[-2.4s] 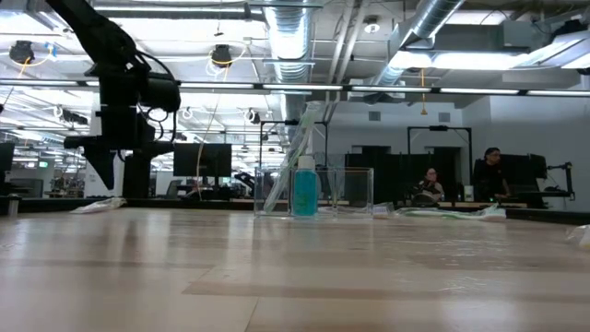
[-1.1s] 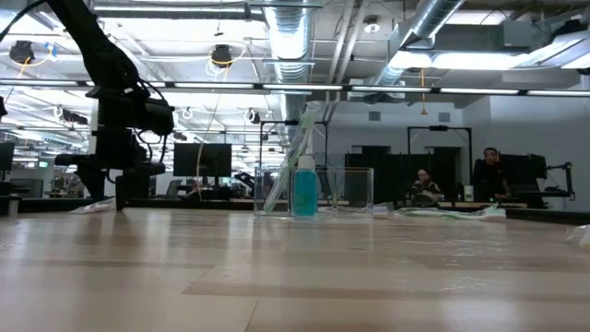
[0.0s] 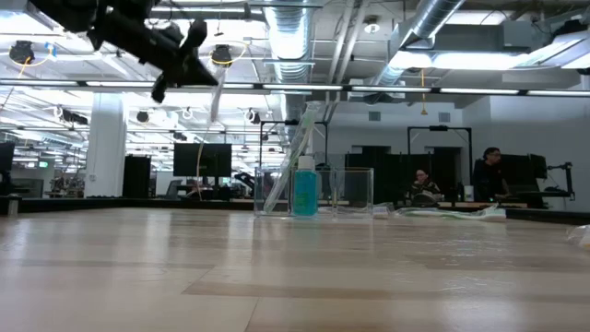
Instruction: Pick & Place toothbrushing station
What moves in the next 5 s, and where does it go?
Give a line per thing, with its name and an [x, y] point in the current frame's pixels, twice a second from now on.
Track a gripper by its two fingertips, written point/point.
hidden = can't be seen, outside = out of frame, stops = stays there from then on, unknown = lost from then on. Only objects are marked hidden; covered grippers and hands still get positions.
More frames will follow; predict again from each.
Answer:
wrapped red toothbrush: [218, 90] [265, 83] [285, 100] [286, 118] [285, 137] [284, 154] stops
robot's left gripper: [220, 83]/[220, 83] [266, 61]/[266, 61] [290, 83]/[290, 83] [293, 118]/[293, 118] [297, 139]/[297, 139] [288, 141]/[289, 140] [277, 100]/[284, 91] [231, 83]/[235, 68] [221, 94]/[223, 79] [221, 99]/[224, 86] [207, 120]/[212, 110]

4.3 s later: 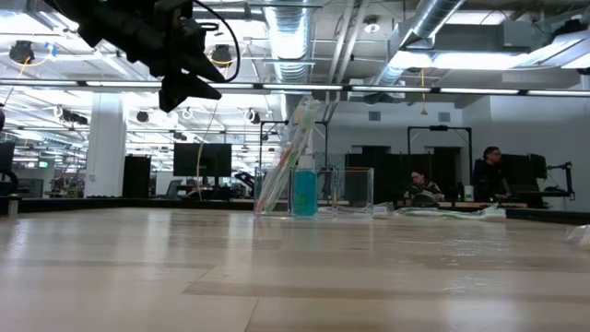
robot's left gripper: [221, 96]/[223, 82] [218, 108]/[223, 96] [185, 134]/[194, 122] [190, 131]/[201, 119] [212, 114]/[219, 103] [232, 86]/[237, 78] [231, 90]/[235, 82] [231, 89]/[235, 82] [232, 98]/[237, 90] [235, 95]/[239, 87] [236, 92]/[239, 83]
robot's right gripper: outside outside outside outside [377, 10]/[379, 16] [384, 75]/[389, 79] [389, 97]/[394, 101] [438, 110]/[446, 118] [468, 89]/[479, 99] [505, 40]/[527, 54] outside

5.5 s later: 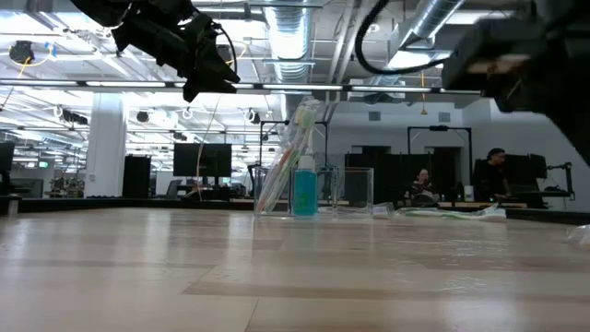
wrapped orange toothbrush: [582, 236] [582, 236] [581, 241] [421, 134] [362, 118] [344, 132] [346, 148] [345, 157] [341, 161] [338, 165] [337, 166]
wrapped light green toothbrush: [291, 158] [291, 158] [291, 158] [291, 158] [291, 158] [291, 158] [290, 157] [287, 156] [284, 155] stops
robot's right gripper: outside outside outside [390, 118]/[391, 118] [361, 104]/[362, 104] [342, 116]/[343, 116] [349, 118]/[349, 118] [335, 137]/[336, 137] [334, 125]/[340, 127] [330, 108]/[348, 116] [357, 49]/[370, 56]

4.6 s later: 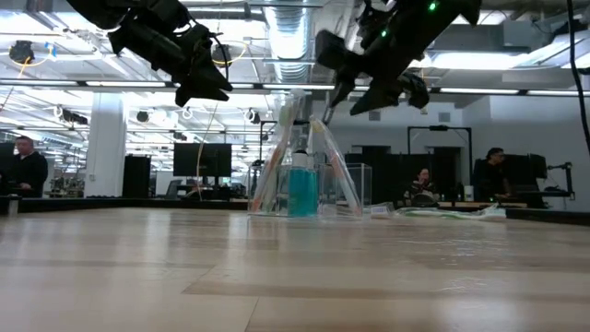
robot's left gripper: [229, 98]/[232, 90] [232, 95]/[235, 86] [238, 86]/[241, 77] [238, 88]/[241, 79] stops
robot's right gripper: [331, 104]/[349, 112] [367, 52]/[378, 59] [386, 90]/[395, 96] [376, 148]/[383, 153] [372, 166]/[379, 173] [374, 172]/[381, 178] [377, 186]/[386, 193] [364, 205]/[373, 211] [354, 188]/[363, 195] [355, 192]/[364, 199] [358, 198]/[368, 204]

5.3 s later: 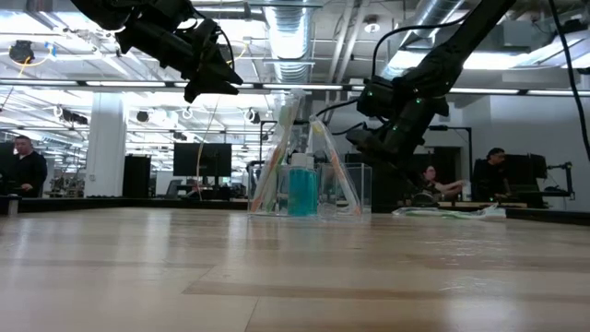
wrapped purple toothbrush: [345, 209] [347, 208] [355, 191] [377, 133] [367, 64] [362, 44] [336, 83] [327, 100] [337, 129] [335, 142] [329, 151]
robot's left gripper: [239, 92]/[242, 83] [239, 92]/[242, 83] [238, 92]/[242, 84] [237, 93]/[241, 84] [247, 77]/[250, 68] stops
robot's right gripper: [358, 200]/[368, 206] [352, 214]/[362, 219] [354, 202]/[354, 202] [371, 106]/[371, 106] [364, 5]/[364, 5] outside [322, 21]/[322, 21] [316, 34]/[316, 34] [328, 68]/[328, 68] [323, 62]/[329, 73] [327, 37]/[342, 72]

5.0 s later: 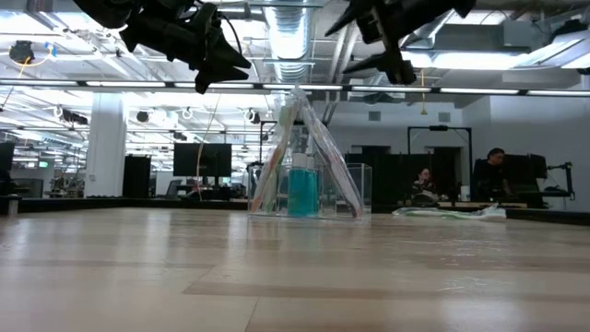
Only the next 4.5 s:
wrapped green toothbrush: [450, 213] [450, 213] [450, 213] [450, 213] [450, 213] [450, 213] [433, 198] [407, 119] [394, 47] [396, 41]
robot's left gripper: [249, 76]/[250, 67] [249, 79]/[251, 69] [252, 92]/[254, 82] [252, 92]/[254, 83] [252, 92]/[254, 83] [251, 93]/[254, 84] stops
robot's right gripper: [327, 37]/[342, 72] [431, 114]/[451, 122] [475, 178]/[490, 179] [493, 205]/[508, 207] [485, 202]/[499, 204] [480, 221]/[493, 223] [474, 214]/[476, 215] [410, 113]/[410, 113] outside outside

